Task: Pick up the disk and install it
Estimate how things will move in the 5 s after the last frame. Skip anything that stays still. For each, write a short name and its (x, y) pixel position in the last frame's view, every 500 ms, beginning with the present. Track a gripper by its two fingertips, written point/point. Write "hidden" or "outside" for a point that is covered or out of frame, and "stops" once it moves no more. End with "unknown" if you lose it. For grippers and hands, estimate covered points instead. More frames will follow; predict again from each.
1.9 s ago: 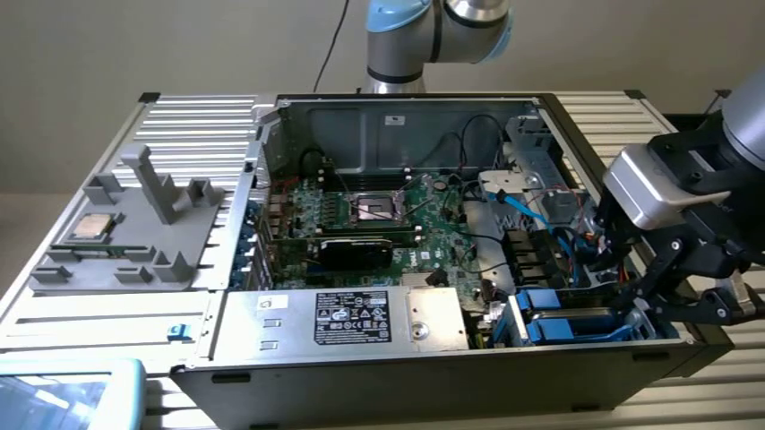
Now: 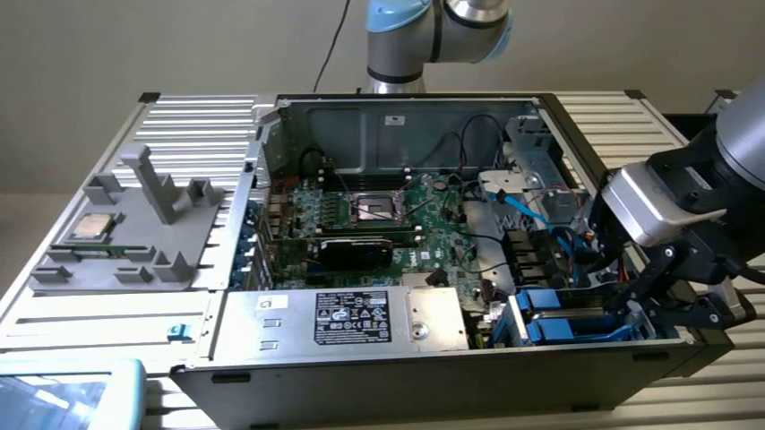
gripper: (595, 270)/(616, 303) (595, 269)/(616, 302) (592, 267)/(613, 300) (590, 267)/(611, 299) (591, 268)/(612, 300) (592, 268)/(613, 300) (592, 269)/(612, 299) (599, 281)/(603, 287) stops

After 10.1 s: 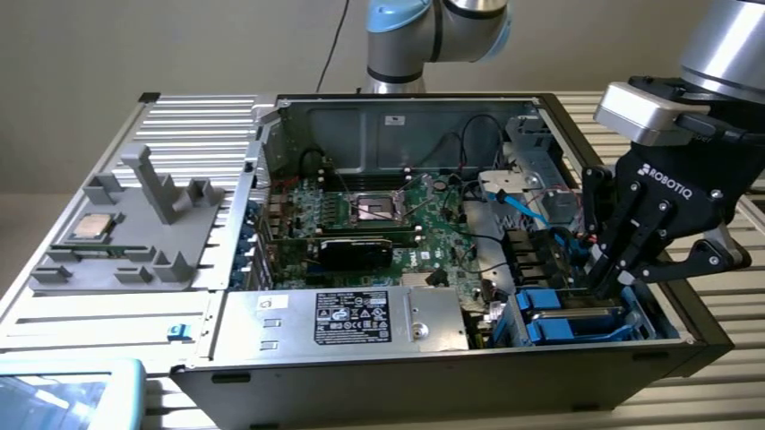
gripper: (601, 286)/(606, 291) (601, 286)/(606, 291) (599, 283)/(604, 288) (597, 280)/(603, 286) (595, 278)/(601, 283) stops

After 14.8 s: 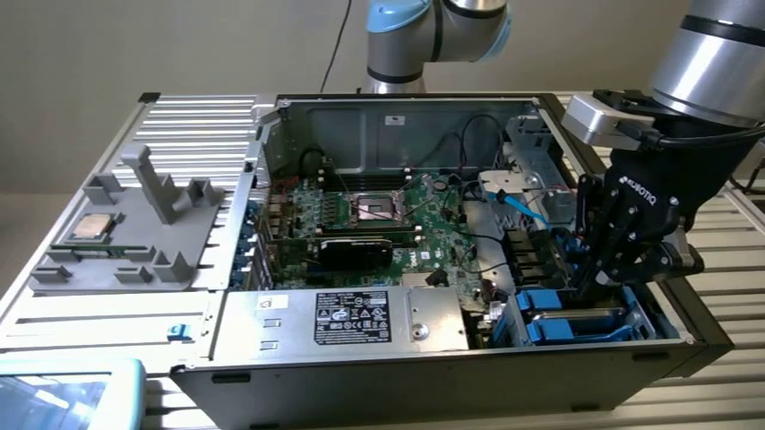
gripper: (586, 287)/(589, 292) (586, 287)/(589, 292) (585, 288)/(589, 293) (585, 288)/(589, 293) (585, 289)/(588, 294) (585, 289)/(588, 294) (585, 289)/(588, 294) (583, 285)/(591, 297) (584, 280)/(597, 296) (597, 276)/(610, 292) (607, 274)/(621, 290)

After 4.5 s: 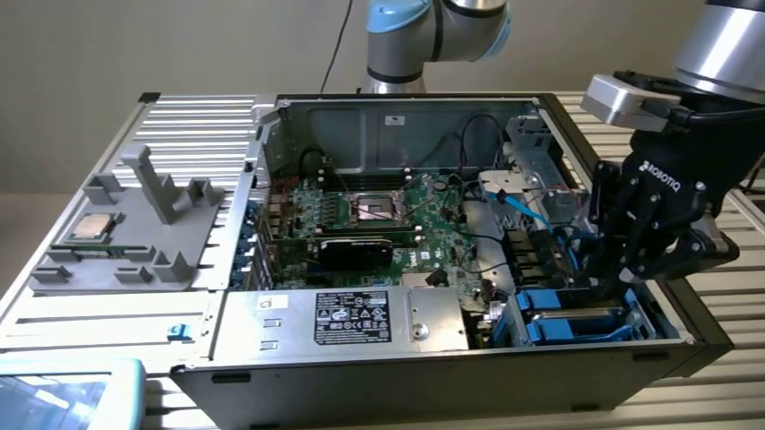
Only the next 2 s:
gripper: (597, 276)/(610, 292) (607, 274)/(621, 290) (615, 273)/(630, 289) (626, 264)/(643, 280) (629, 251)/(646, 266)

